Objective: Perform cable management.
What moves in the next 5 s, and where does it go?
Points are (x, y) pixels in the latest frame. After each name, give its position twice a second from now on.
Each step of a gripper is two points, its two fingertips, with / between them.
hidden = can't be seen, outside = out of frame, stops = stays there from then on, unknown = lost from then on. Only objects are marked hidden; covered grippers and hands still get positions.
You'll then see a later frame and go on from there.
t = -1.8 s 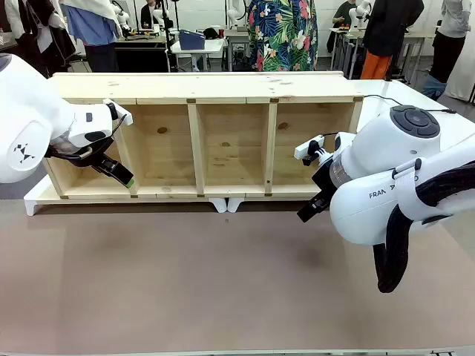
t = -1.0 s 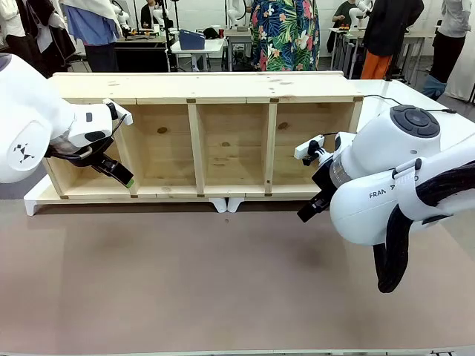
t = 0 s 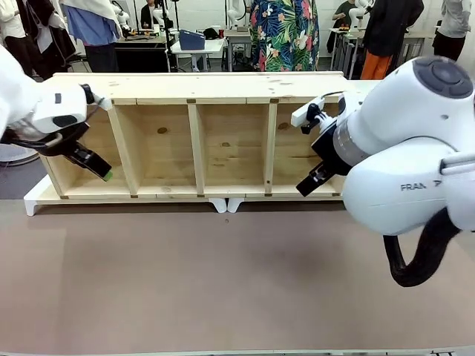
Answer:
robot's left gripper: (111, 178)/(83, 161) (84, 147)/(50, 130) (63, 139)/(27, 124) stops
robot's right gripper: (327, 169)/(301, 191) (337, 137)/(307, 162) (347, 124)/(314, 148) stops

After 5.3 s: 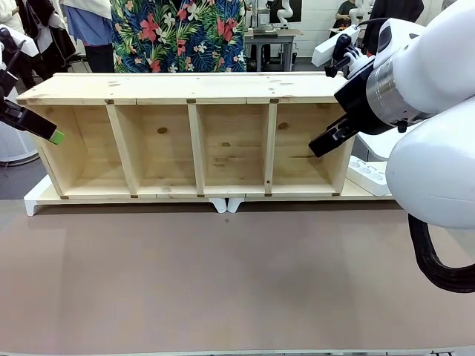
black power cable with plug: hidden hidden (164, 208) (161, 218) (159, 226) (159, 230) (159, 232) stops

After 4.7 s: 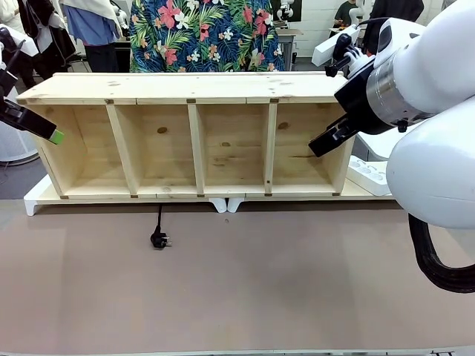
robot's right gripper: (346, 124)/(313, 148) (335, 122)/(302, 148) (291, 128)/(255, 150) (249, 145)/(211, 159) (226, 162)/(189, 171) (210, 180)/(173, 189) (195, 189)/(159, 200) (194, 188)/(157, 199) (195, 188)/(158, 199) (184, 202)/(148, 212) (171, 214)/(134, 222)

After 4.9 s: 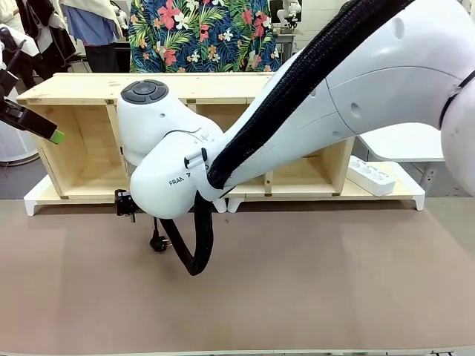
robot's right gripper: (171, 212)/(134, 220) (171, 230)/(135, 239) (168, 233)/(134, 245) (174, 232)/(141, 242) (168, 236)/(144, 243) (162, 238)/(154, 241) stops

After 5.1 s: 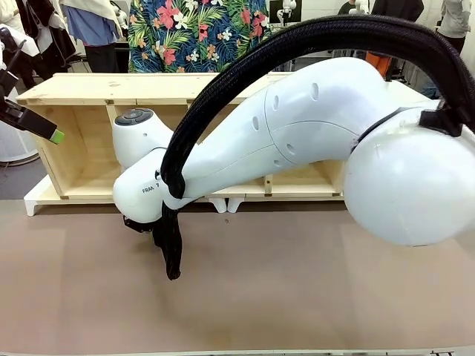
black power cable with plug: (160, 232) (161, 231) (180, 234) (207, 238) (225, 243) (225, 243) (227, 244) (234, 249) (255, 244) (273, 220) (285, 206)
robot's right gripper: (159, 236)/(154, 238) (162, 235)/(156, 237) (184, 242)/(178, 244) (213, 248)/(207, 249) (232, 252)/(225, 253) (232, 253)/(226, 254) (232, 252)/(225, 253) (245, 267)/(238, 268) (281, 269)/(274, 269) (317, 251)/(308, 250) (348, 227)/(339, 226)

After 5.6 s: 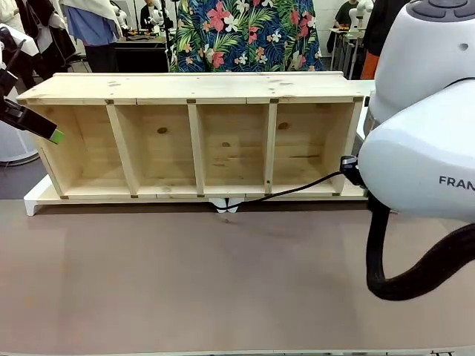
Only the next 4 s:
black power cable with plug: (298, 189) (306, 178) (310, 177) (311, 176) (312, 175) (314, 172) (317, 163) (324, 156) (326, 151)
robot's right gripper: (376, 195)/(368, 194) (395, 174)/(387, 173) (399, 172)/(392, 172) (403, 167)/(395, 167) (402, 168)/(394, 168) (409, 164)/(401, 164) (419, 143)/(411, 144) (435, 122)/(428, 122) (440, 111)/(432, 111)

